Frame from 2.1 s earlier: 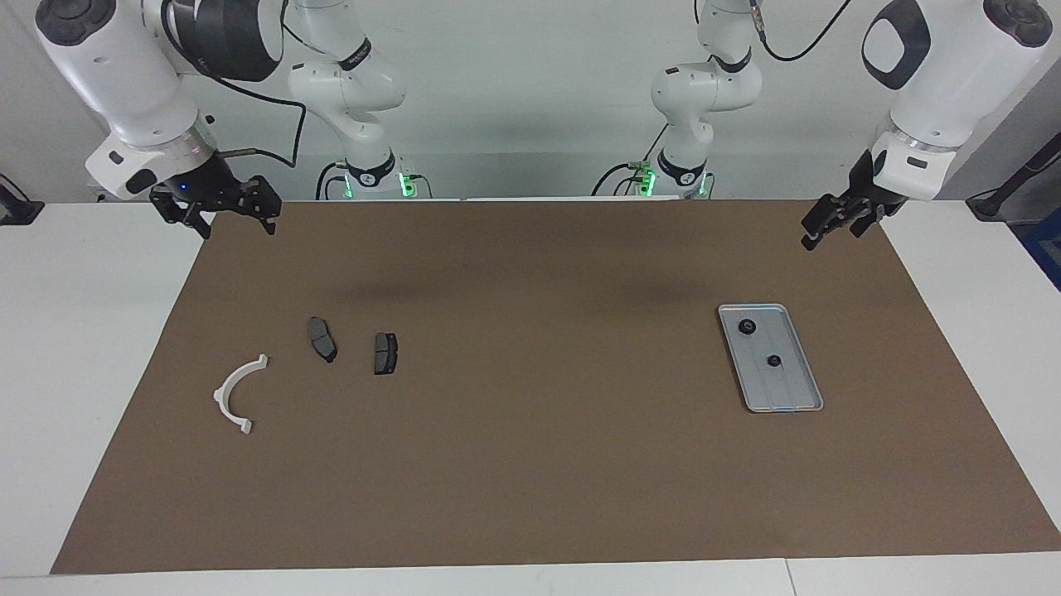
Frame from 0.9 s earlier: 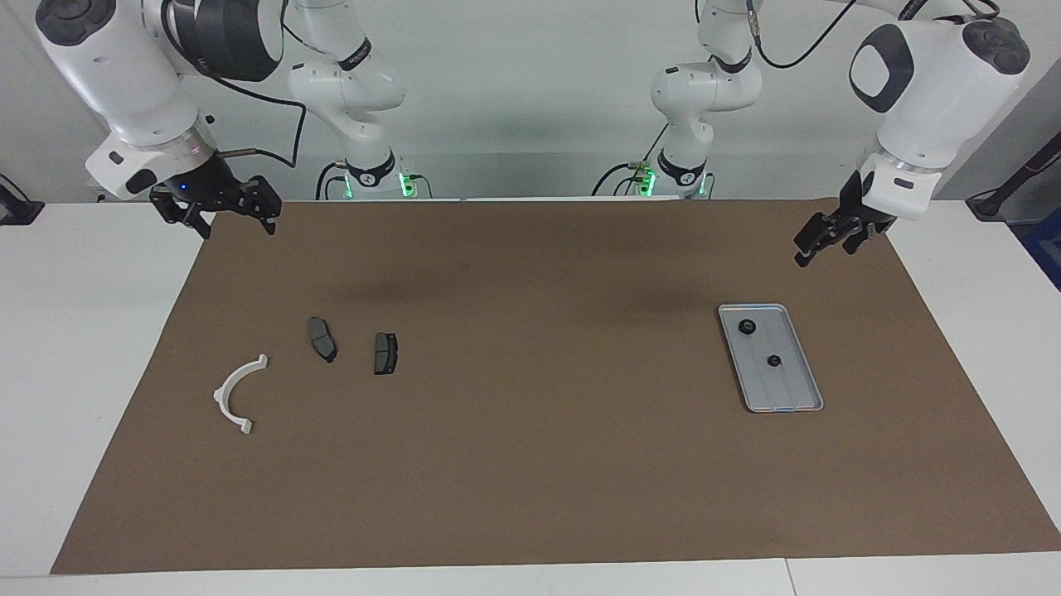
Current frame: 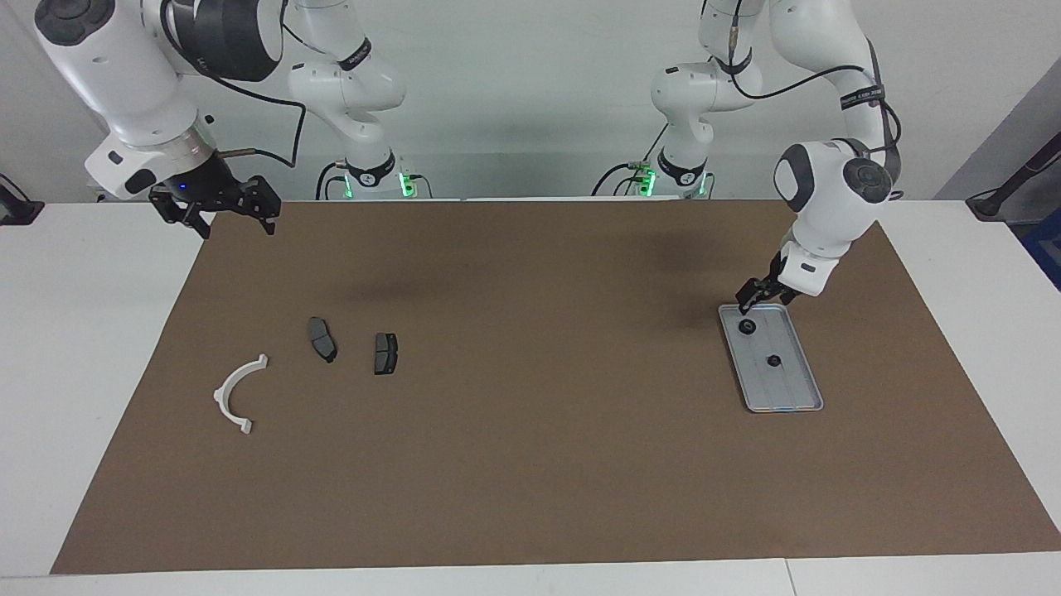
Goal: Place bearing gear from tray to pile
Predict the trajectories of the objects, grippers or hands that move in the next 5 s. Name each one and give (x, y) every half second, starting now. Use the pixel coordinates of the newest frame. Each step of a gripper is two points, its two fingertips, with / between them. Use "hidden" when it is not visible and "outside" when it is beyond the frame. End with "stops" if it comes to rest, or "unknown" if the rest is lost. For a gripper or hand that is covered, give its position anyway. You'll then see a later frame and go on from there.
larger black bearing gear: (746, 326) (746, 326) (746, 326) (746, 326) (745, 327) (743, 327) (693, 324) (590, 328) (540, 354) (548, 357) (554, 355)
robot's left gripper: (746, 313)/(783, 303) (735, 325)/(772, 316) (733, 331)/(769, 322) (737, 332)/(761, 327) (736, 334)/(759, 329) (739, 334)/(753, 331) (705, 333)/(720, 327) (579, 331)/(593, 323) (545, 363)/(559, 355) stops

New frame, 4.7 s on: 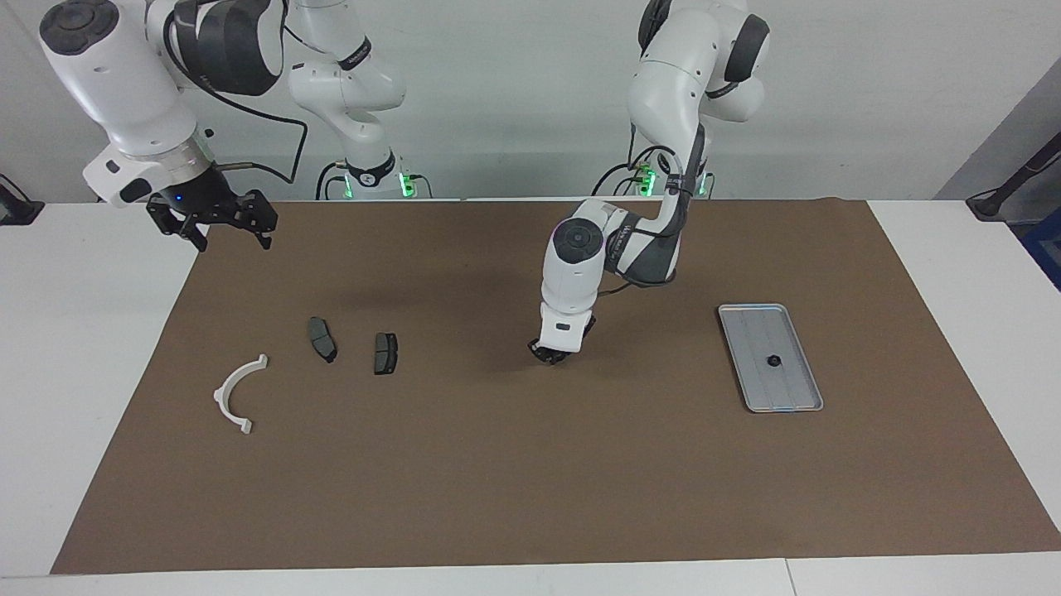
robot's left gripper: (551, 363)/(564, 355) (550, 364)/(565, 355) (570, 366)/(605, 341) (694, 353)/(732, 334) (763, 366)/(798, 357) (768, 367)/(798, 361) (765, 366)/(794, 360) (766, 365)/(792, 360) (768, 365)/(784, 362) stops
robot's right gripper: (206, 247)/(266, 245) (211, 244)/(271, 241) (216, 245)/(274, 242) (218, 256)/(277, 252) (316, 317)/(371, 312) (419, 330)/(468, 326) (471, 322)/(518, 324) (518, 319)/(563, 322) (523, 339)/(568, 342) (530, 348)/(575, 351) (534, 347)/(579, 349)

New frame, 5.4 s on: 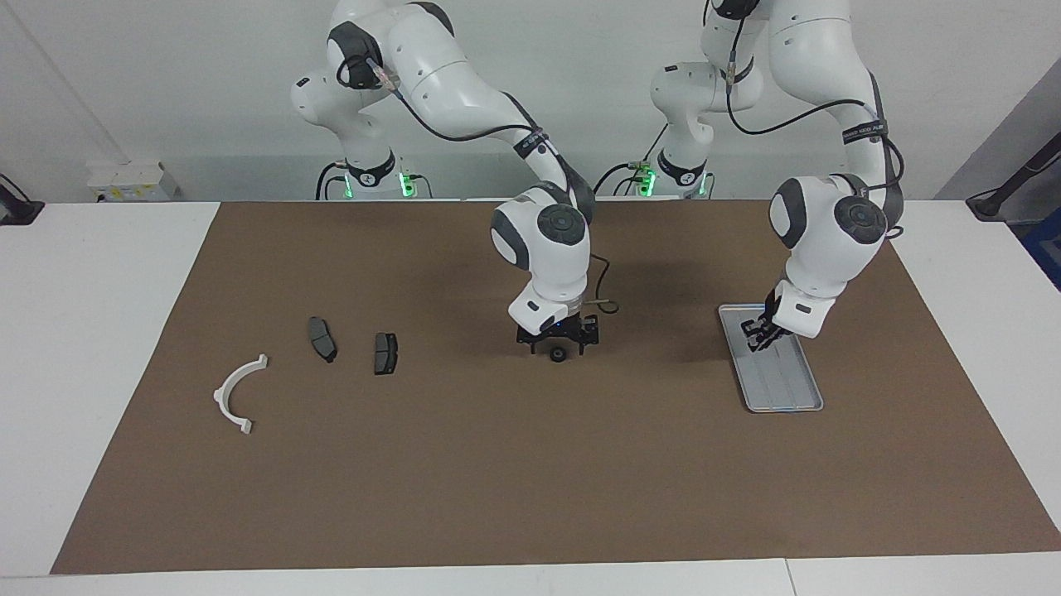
larger black bearing gear: (559, 354) (559, 354) (559, 354) (544, 357) (482, 368) (389, 381) (348, 383) (307, 384) stops
smaller black bearing gear: (753, 344) (744, 340) (738, 339) (730, 339) (680, 337) (596, 335) (581, 346) (565, 356) stops
robot's left gripper: (755, 349)/(765, 346) (746, 345)/(756, 342) (738, 344)/(748, 341) (737, 344)/(747, 341) (687, 344)/(697, 340) (581, 347)/(590, 342) (570, 364)/(580, 359) (568, 362)/(578, 358) (567, 366)/(576, 361) (566, 372)/(601, 353) (667, 343)/(700, 316)
robot's right gripper: (536, 351)/(579, 352) (542, 354)/(579, 355) (552, 356)/(568, 356) (540, 357)/(556, 358) (483, 366)/(501, 365) (346, 391)/(365, 387) (288, 390)/(307, 386) stops

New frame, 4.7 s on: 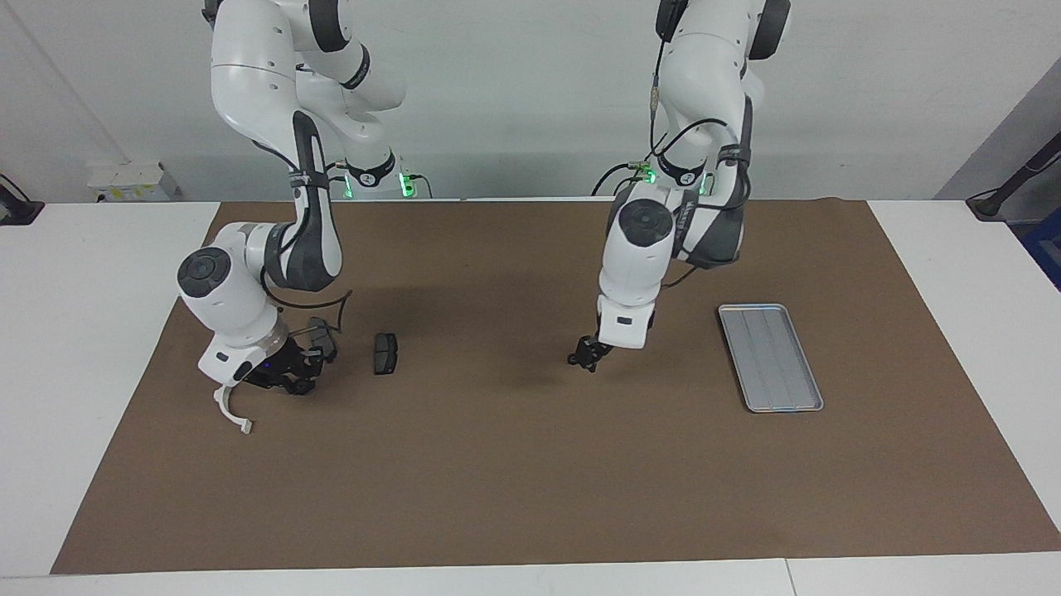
robot's left gripper: (599, 368)/(635, 345) (728, 314)/(762, 288) (801, 240)/(837, 218) (823, 222)/(859, 204) (814, 229)/(852, 213) (812, 236)/(851, 220) (804, 238)/(844, 222) (796, 236)/(836, 222) (797, 224)/(837, 210) stops
robot's right gripper: (294, 390)/(311, 385) (291, 390)/(314, 385) (302, 369)/(346, 361) (422, 321)/(468, 314) (501, 314)/(543, 310) (552, 338)/(589, 335) (557, 349)/(589, 346) (555, 353)/(587, 351) (558, 355)/(589, 353) (566, 358)/(581, 357) (568, 359)/(579, 358)

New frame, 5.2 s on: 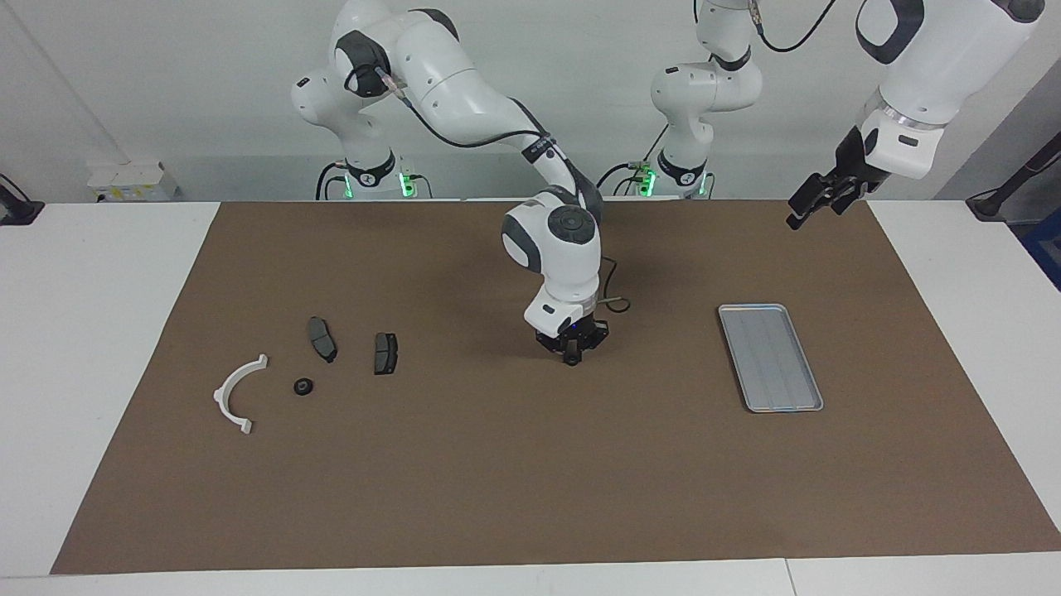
smaller black bearing gear: (572, 359) (563, 362) (499, 386) (381, 398) (343, 399) (338, 393) stops
robot's right gripper: (567, 360)/(578, 359) (554, 363)/(565, 362) (497, 385)/(509, 383) (368, 400)/(381, 396) (334, 399)/(346, 395) (333, 396)/(345, 391) (332, 389)/(343, 384) (323, 390)/(350, 380) (314, 369)/(362, 358) (256, 291)/(314, 284) (222, 252)/(282, 247)

